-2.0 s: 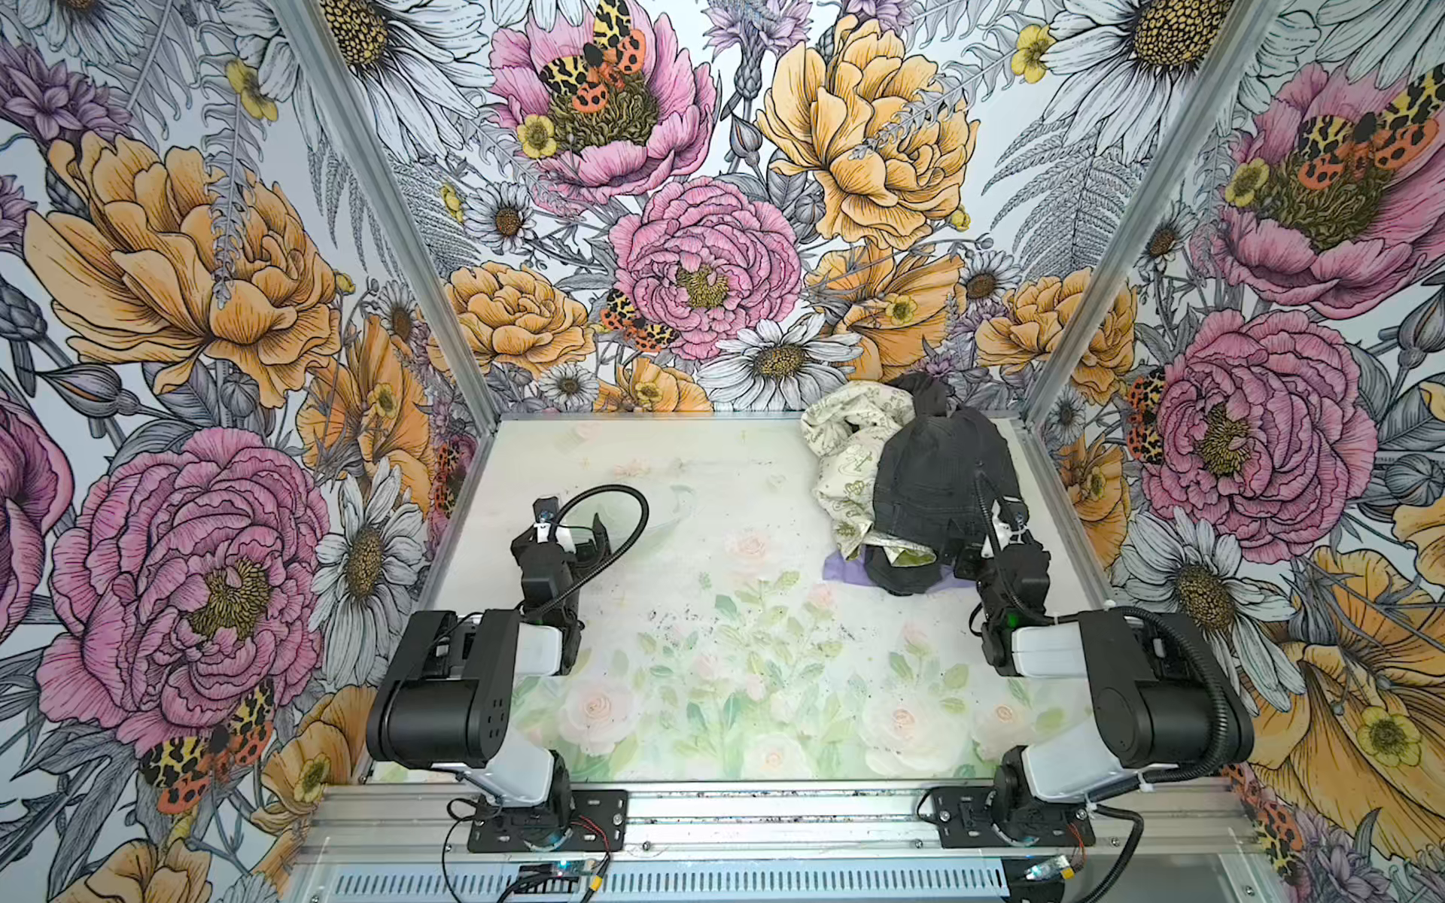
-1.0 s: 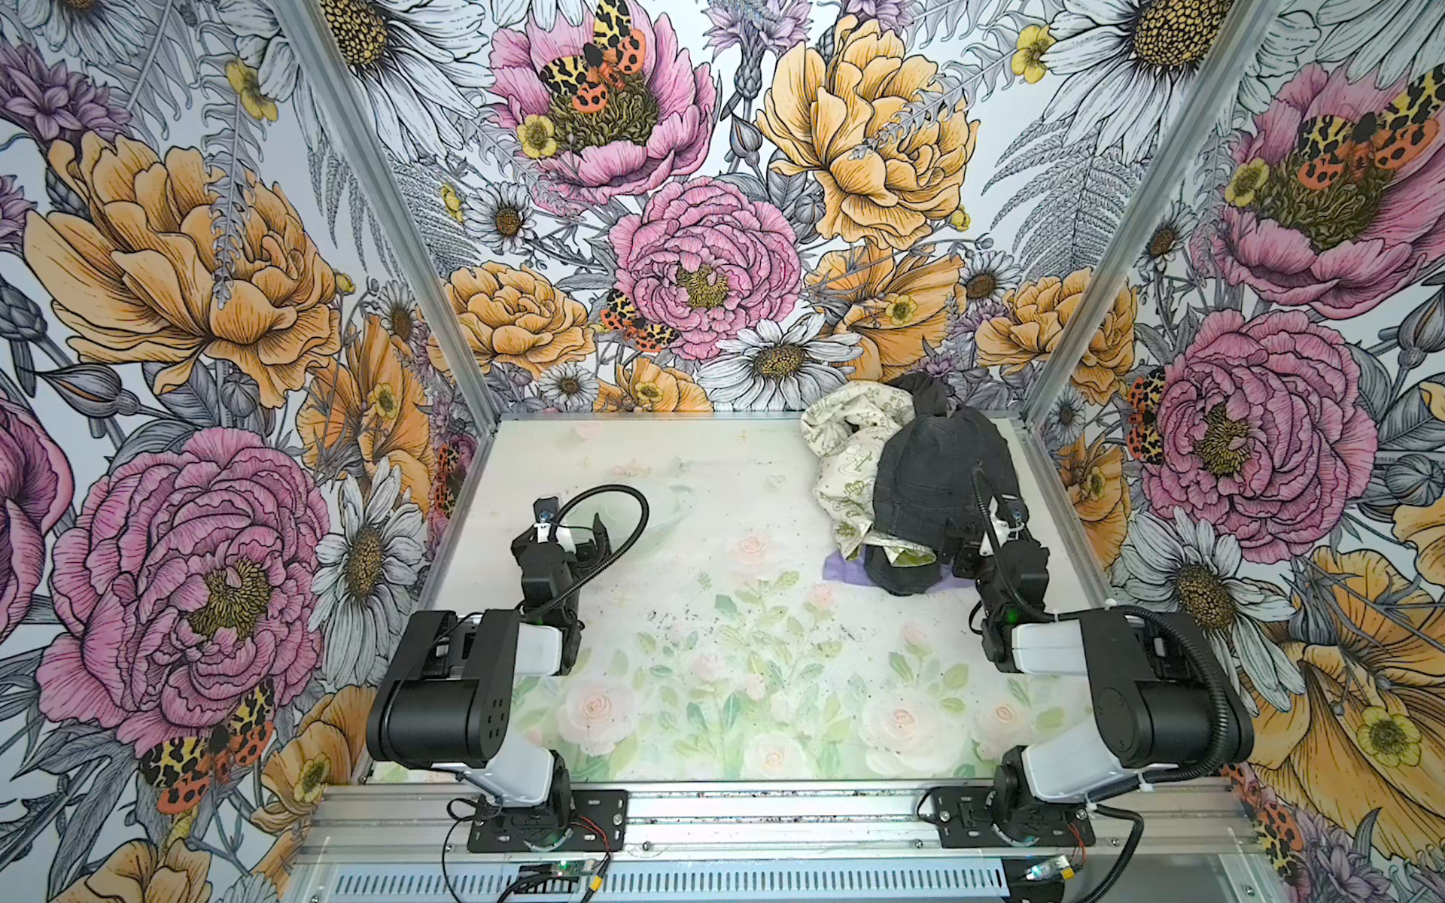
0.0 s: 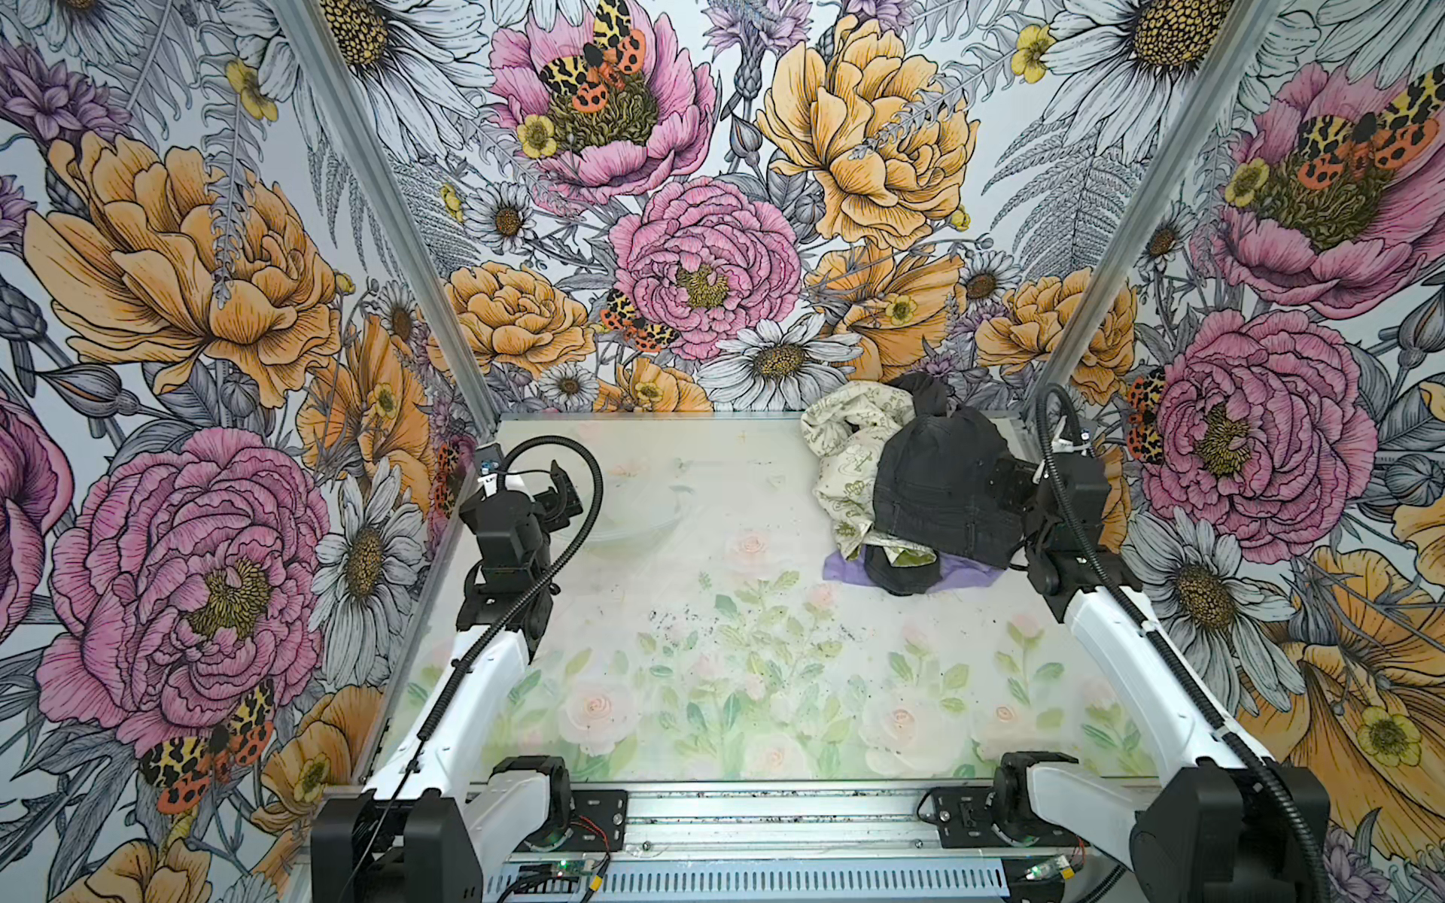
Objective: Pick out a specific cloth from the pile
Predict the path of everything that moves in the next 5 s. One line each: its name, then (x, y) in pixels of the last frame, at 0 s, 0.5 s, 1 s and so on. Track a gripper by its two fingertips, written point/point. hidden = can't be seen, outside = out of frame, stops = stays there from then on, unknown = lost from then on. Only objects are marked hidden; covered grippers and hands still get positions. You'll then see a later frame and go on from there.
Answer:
purple cloth: (912, 555) (912, 555) (912, 555) (912, 555) (912, 555) (912, 555) (912, 555) (910, 553) (912, 551) (921, 551) (948, 537)
dark grey cloth: (944, 485) (944, 485) (944, 485) (944, 485) (944, 485) (944, 485) (944, 483) (941, 474) (939, 461) (939, 454) (935, 447)
robot's left gripper: (490, 486)/(555, 466) (521, 507)/(579, 484) (633, 545)/(683, 522) (668, 556)/(721, 545) (677, 546)/(731, 539) (677, 544)/(731, 538) (675, 540)/(729, 533) (675, 521)/(729, 515) (675, 501)/(730, 500) (676, 491)/(732, 493) (681, 481)/(736, 486)
robot's right gripper: (1007, 456)/(1075, 476) (991, 497)/(1053, 518) (978, 538)/(1012, 575) (973, 569)/(988, 601) (966, 580)/(977, 603) (954, 567)/(965, 588) (956, 575)/(957, 576) (962, 537)/(963, 538) (960, 506)/(961, 508) (960, 493)/(961, 494) (967, 460)/(968, 461)

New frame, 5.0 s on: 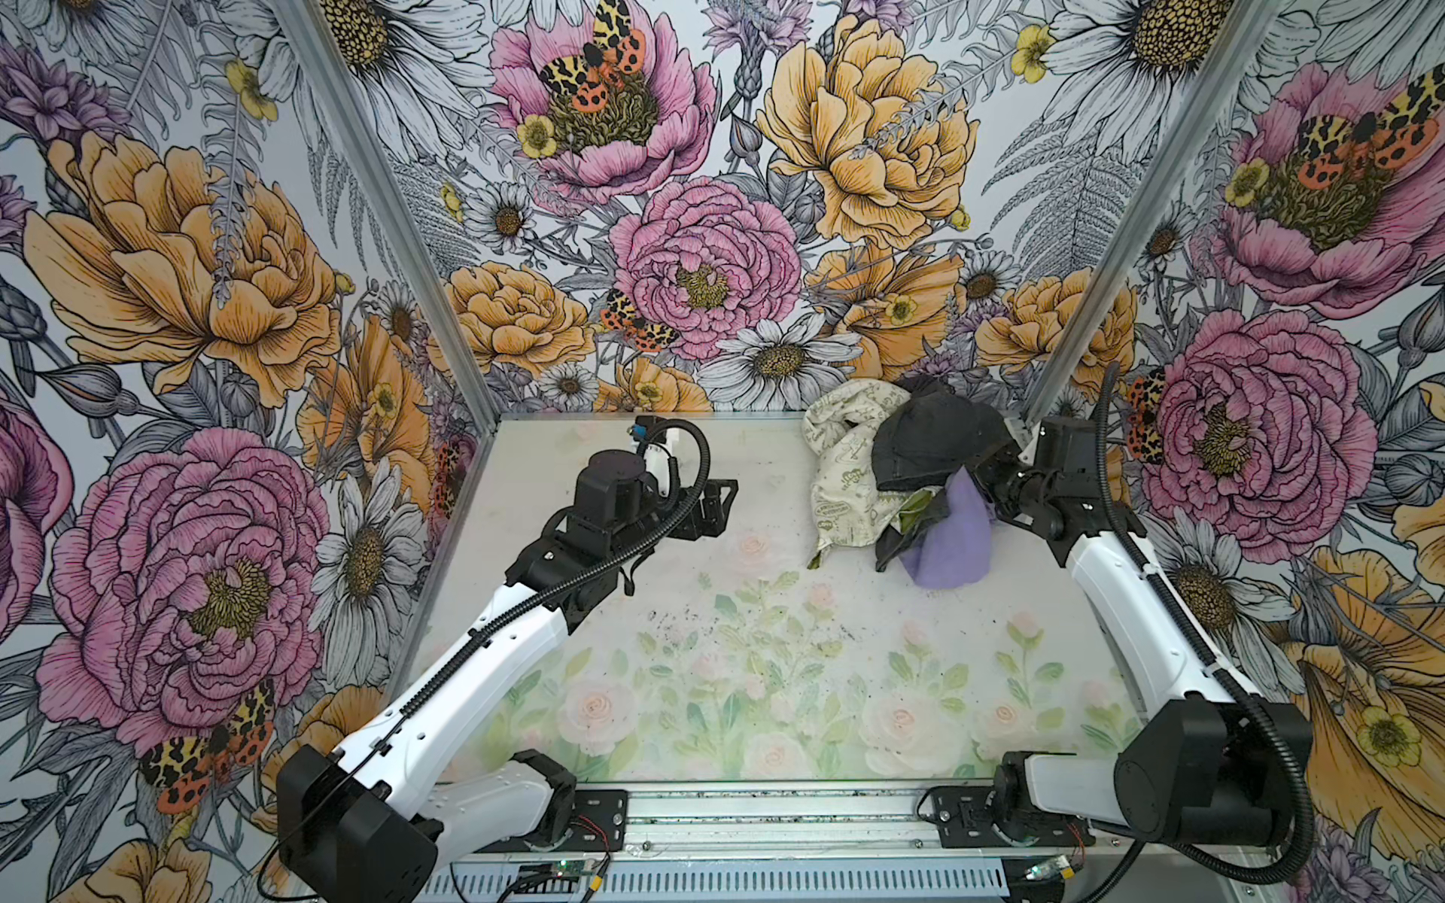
purple cloth: (948, 537) (970, 504) (985, 503) (962, 464) (892, 449) (858, 433) (802, 465) (783, 501) (783, 506) (762, 507) (697, 491)
dark grey cloth: (935, 447) (932, 451) (922, 471) (935, 488) (943, 498) stops
robot's left gripper: (681, 481)/(736, 486) (687, 470)/(741, 477) (688, 465)/(743, 474) (688, 458)/(743, 469) (683, 447)/(738, 458) (706, 441)/(755, 453) (736, 399)/(781, 411) (768, 403)/(778, 405) (761, 404)/(764, 405) (714, 401)/(716, 402) (641, 363)/(644, 363)
robot's right gripper: (967, 460)/(968, 461) (979, 421)/(980, 422) (993, 366)/(994, 367) (997, 298)/(997, 299) (971, 222)/(971, 223) (899, 202)/(899, 203) (801, 258)/(801, 259) (765, 307)/(766, 308) (817, 321)/(818, 322) (829, 331)/(842, 347) (838, 317)/(863, 347)

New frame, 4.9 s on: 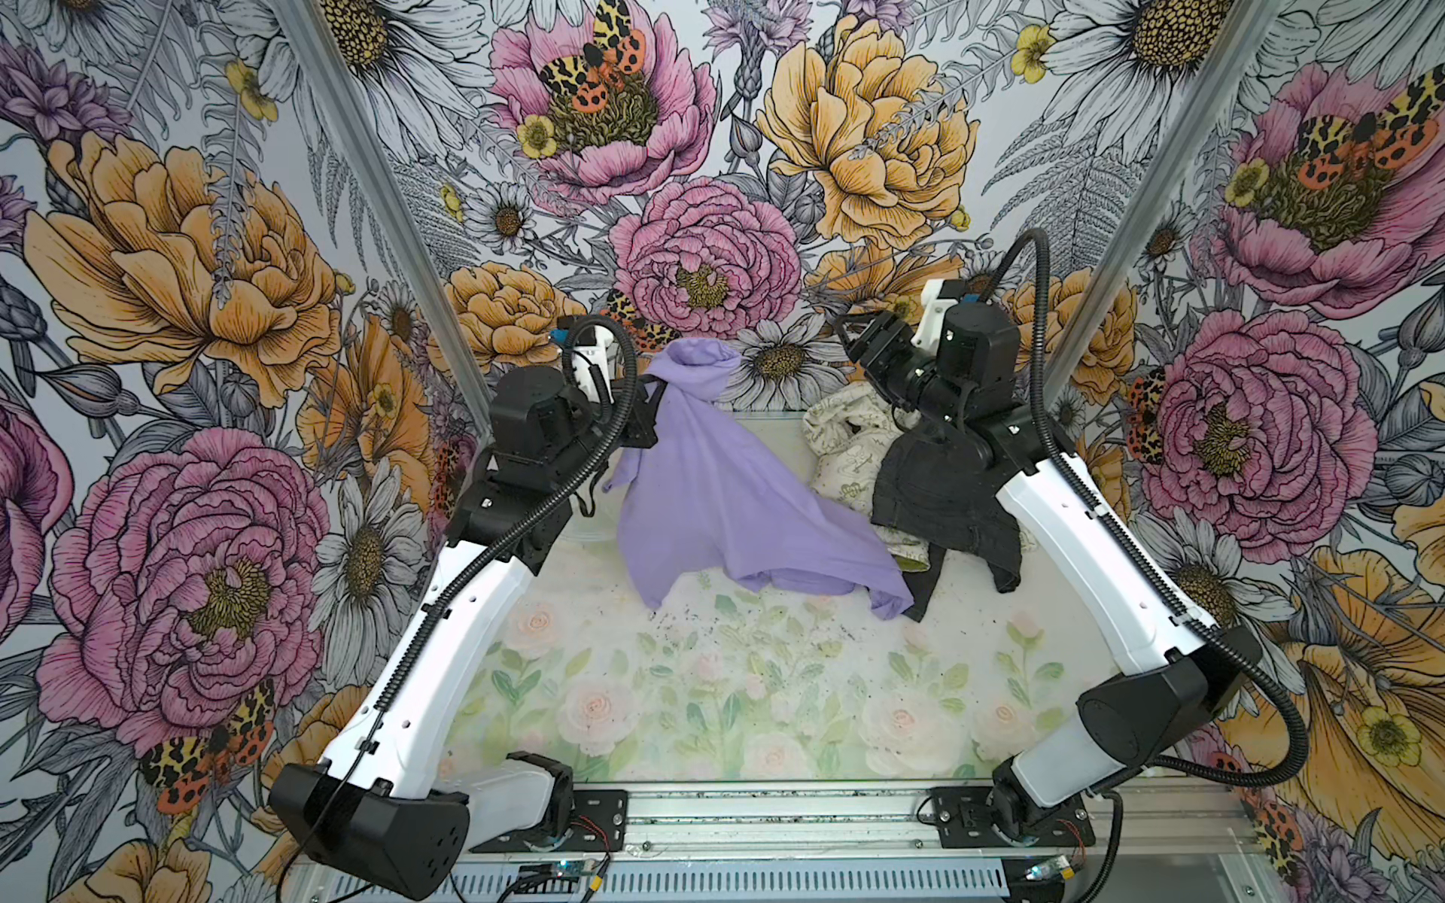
purple cloth: (720, 499) (635, 468) (553, 422) (535, 391) (571, 416) (587, 473) (590, 517) (596, 534) stops
robot's left gripper: (662, 377)/(664, 377) (583, 316)/(586, 316) (486, 251)/(489, 250) (449, 176)/(452, 175) (555, 307)/(557, 306) (579, 493)/(581, 492) (551, 599)/(567, 580) (469, 534)/(521, 483) (480, 528)/(542, 494) (503, 530)/(562, 508) (520, 528)/(577, 512)
robot's right gripper: (838, 319)/(860, 347) (839, 313)/(868, 348) (839, 314)/(868, 348) (847, 313)/(875, 347) (856, 322)/(883, 356) (853, 346)/(880, 379) (848, 358)/(874, 390) (851, 369)/(878, 401) (871, 392)/(911, 414) (928, 500)/(985, 510) (957, 548)/(1015, 562)

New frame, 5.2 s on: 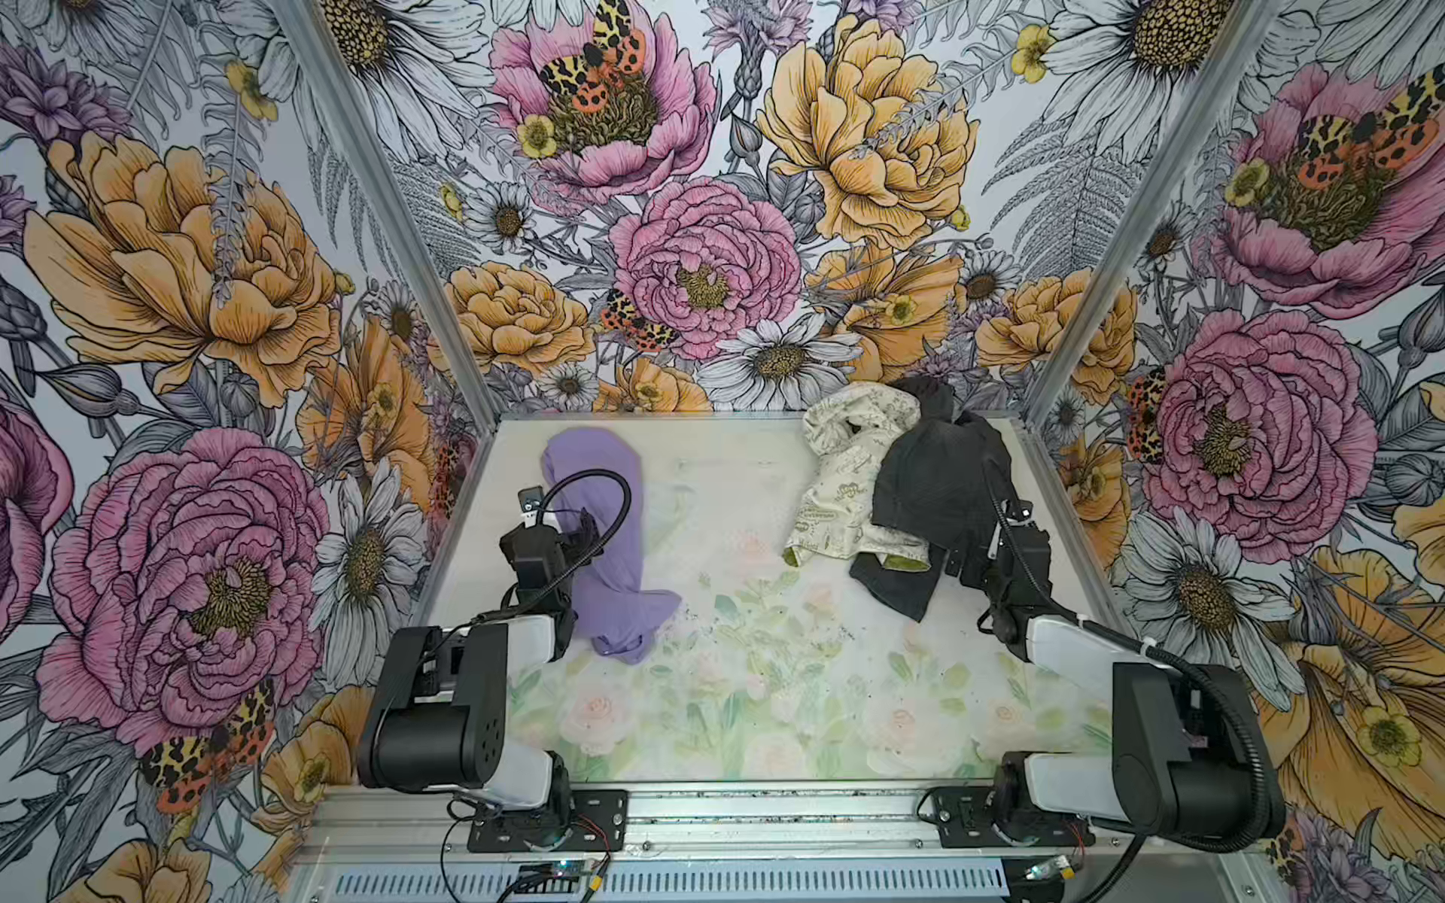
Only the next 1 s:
robot's right gripper: (958, 542)/(1016, 556) (945, 520)/(1002, 527) (936, 530)/(991, 534)

